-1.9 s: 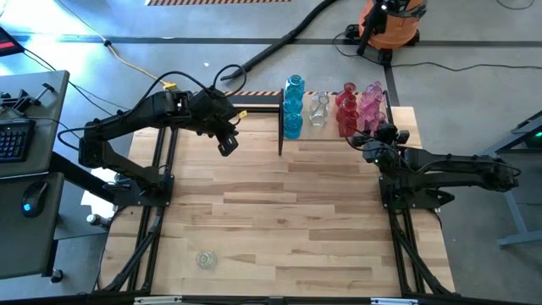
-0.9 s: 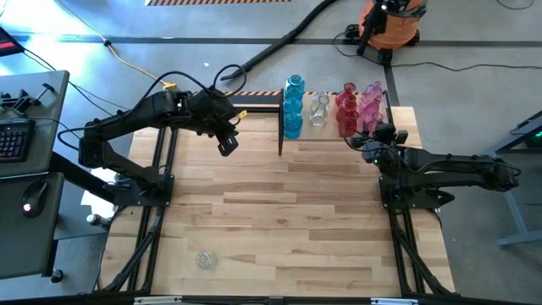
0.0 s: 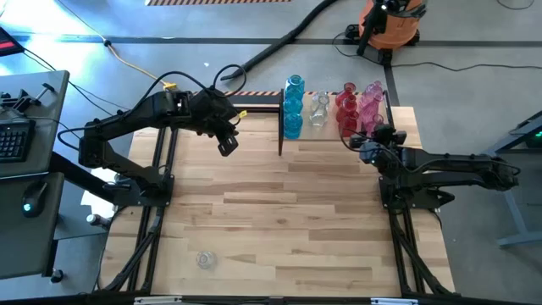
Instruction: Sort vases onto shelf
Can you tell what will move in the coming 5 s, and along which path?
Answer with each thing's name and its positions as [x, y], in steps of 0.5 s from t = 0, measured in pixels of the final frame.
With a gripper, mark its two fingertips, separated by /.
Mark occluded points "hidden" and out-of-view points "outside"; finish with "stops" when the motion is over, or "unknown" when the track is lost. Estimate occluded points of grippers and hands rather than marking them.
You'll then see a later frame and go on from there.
robot's left gripper: [235, 127]/[237, 132] [235, 127]/[237, 132] [235, 127]/[237, 132] [235, 127]/[237, 132] [235, 127]/[237, 132] [235, 127]/[238, 131] [237, 128]/[240, 132] [230, 153]/[232, 157] [211, 180]/[213, 184] [202, 200]/[204, 205] [195, 211]/[197, 216]
robot's right gripper: [362, 122]/[377, 121] [363, 121]/[381, 120] [366, 115]/[384, 113] [373, 104]/[392, 102] [374, 93]/[392, 89] [357, 106]/[366, 100] [335, 120]/[343, 114] [320, 127]/[326, 121] [317, 136]/[322, 130] [317, 152]/[321, 145] [319, 159]/[323, 152]

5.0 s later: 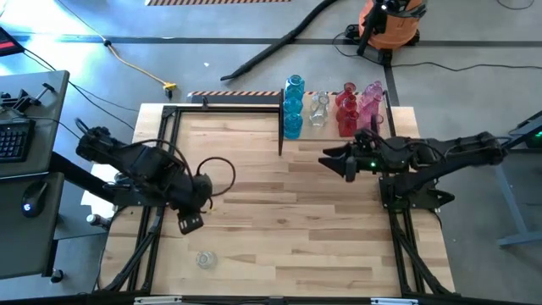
robot's left gripper: [195, 211]/[197, 216] [194, 227]/[196, 232] [202, 247]/[203, 253] [204, 258]/[206, 263] [205, 261]/[207, 267] [204, 262]/[206, 267] [206, 264]/[208, 270] [201, 263]/[204, 268] [204, 257]/[206, 263] [205, 256]/[207, 261] [207, 257]/[207, 258]
robot's right gripper: [319, 159]/[323, 152] [309, 169]/[314, 161] [304, 172]/[309, 164] stops

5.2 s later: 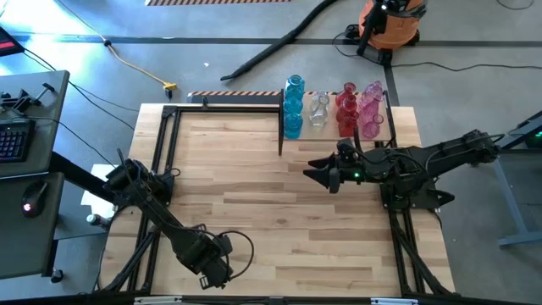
clear glass vase: hidden hidden hidden [241, 210] [256, 194] [264, 187] [272, 180] [279, 174] [280, 173] stops
robot's left gripper: [207, 257]/[207, 257] [211, 250]/[211, 250] [222, 232]/[222, 232] [233, 209]/[233, 209] [248, 190]/[248, 190] [264, 176]/[264, 176] [267, 174]/[267, 174] [270, 174]/[270, 175] [275, 174]/[275, 175] [275, 172]/[275, 173] [276, 169]/[276, 169]
robot's right gripper: [304, 172]/[308, 164] [304, 175]/[307, 168] [304, 179]/[307, 170] [304, 180]/[307, 167] [292, 174]/[298, 158] [281, 176]/[287, 159] [277, 182]/[282, 165] stops

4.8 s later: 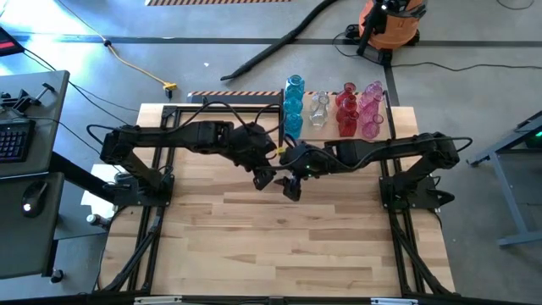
clear glass vase: [282, 171] [282, 171] [287, 162] [302, 142] [332, 111] [362, 108] [351, 121] [337, 133] [329, 136] [324, 134] [323, 131]
robot's left gripper: [275, 170]/[275, 171] [278, 163]/[279, 165] [277, 154]/[279, 158] [278, 137]/[280, 141] [276, 131]/[279, 134] [271, 132]/[274, 135] [263, 121]/[266, 124] [261, 117]/[264, 120] stops
robot's right gripper: [275, 180]/[280, 166] [276, 179]/[281, 165] [280, 175]/[286, 162] [293, 152]/[300, 139] [324, 119]/[333, 106] [358, 105]/[370, 95] [344, 121]/[355, 114] [330, 133]/[339, 126] [323, 139]/[332, 130] [316, 134]/[328, 127] [314, 130]/[328, 126]

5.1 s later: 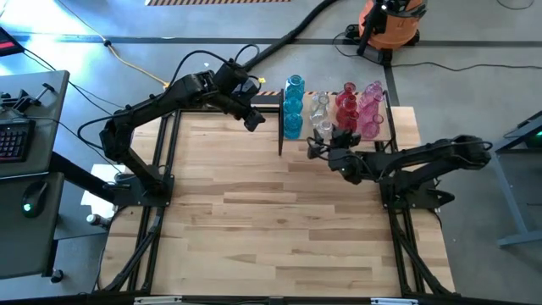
robot's right gripper: [315, 129]/[328, 125] [313, 127]/[326, 124] [313, 123]/[326, 120] [312, 122]/[325, 119] [312, 124]/[325, 120] [313, 124]/[326, 120] [313, 123]/[328, 120] [311, 124]/[327, 120] [312, 122]/[329, 118] [313, 117]/[330, 112] [321, 106]/[338, 102]

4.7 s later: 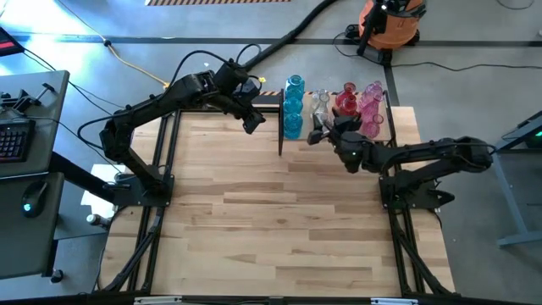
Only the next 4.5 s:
robot's left gripper: [262, 116]/[264, 120] [262, 116]/[264, 120] [263, 115]/[265, 119] [266, 112]/[268, 116] [259, 99]/[261, 105] [229, 94]/[230, 100] [217, 111]/[218, 117] [220, 123]/[222, 129] [223, 131]/[225, 136] [224, 139]/[225, 144]
robot's right gripper: [313, 114]/[330, 109] [328, 103]/[344, 99] [347, 95]/[363, 91] [363, 93]/[376, 90] [381, 100]/[391, 96] [374, 110]/[386, 103] [364, 125]/[374, 115] [360, 130]/[371, 121] [343, 144]/[350, 135] [338, 151]/[344, 141]

